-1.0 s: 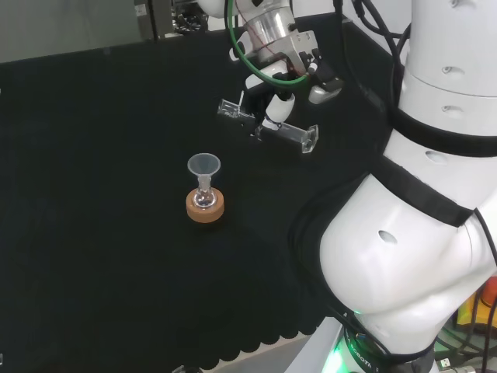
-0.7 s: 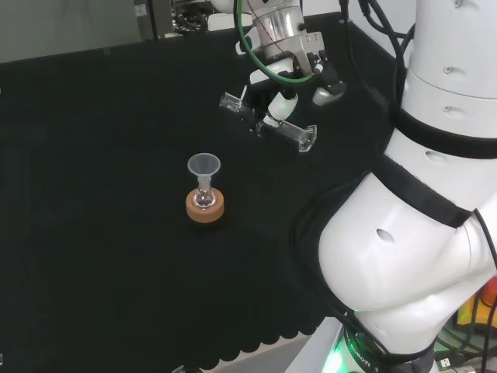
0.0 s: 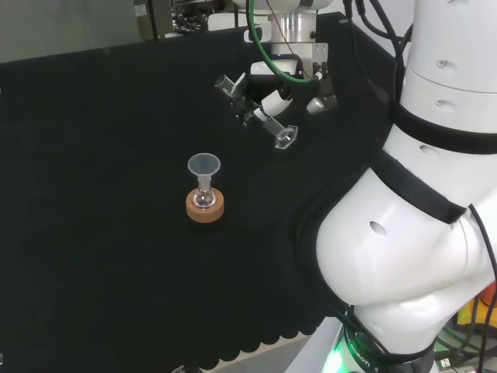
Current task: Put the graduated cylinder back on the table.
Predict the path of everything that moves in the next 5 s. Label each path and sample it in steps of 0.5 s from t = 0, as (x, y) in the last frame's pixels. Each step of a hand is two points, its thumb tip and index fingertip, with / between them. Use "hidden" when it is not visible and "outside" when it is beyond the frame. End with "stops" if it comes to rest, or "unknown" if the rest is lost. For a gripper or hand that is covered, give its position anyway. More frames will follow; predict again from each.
clear graduated cylinder: (256, 112) (238, 109) (230, 110) (226, 111) (224, 110) (224, 108) (224, 110) (223, 112) (219, 113) stops
robot hand: (245, 121)/(234, 104) (229, 117)/(218, 101) (221, 117)/(212, 101) (216, 118)/(209, 102) (215, 116)/(210, 100) (216, 113)/(210, 97) (215, 115)/(209, 100) (214, 117)/(208, 102) (212, 118)/(203, 105) (212, 113)/(200, 92) (216, 104)/(205, 73)

